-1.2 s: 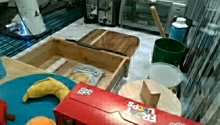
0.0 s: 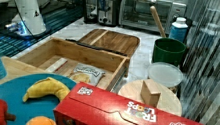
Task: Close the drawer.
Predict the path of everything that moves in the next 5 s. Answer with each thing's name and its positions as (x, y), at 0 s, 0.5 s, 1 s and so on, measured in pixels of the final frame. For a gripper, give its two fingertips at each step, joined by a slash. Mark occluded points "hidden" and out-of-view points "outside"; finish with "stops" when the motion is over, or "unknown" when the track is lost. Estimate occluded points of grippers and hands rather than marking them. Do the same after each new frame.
wooden drawer with black handle: (79, 66) (79, 66) (79, 66) (79, 66) (79, 66) (78, 66) (75, 69) (69, 74) (62, 81) (52, 89) (43, 97)
silver chip bag: (85, 76) (85, 76) (85, 76) (85, 76) (85, 76) (84, 76) (81, 79) hidden hidden hidden hidden
small white and red box: (56, 67) (56, 67) (56, 67) (56, 67) (56, 67) (55, 68) (52, 70) hidden hidden hidden hidden
black robot gripper: outside outside outside outside outside (93, 48)/(95, 48) (89, 51)/(91, 51) (85, 56)/(88, 57) (80, 62)/(82, 63) (73, 70)/(75, 71) (66, 77)/(68, 78)

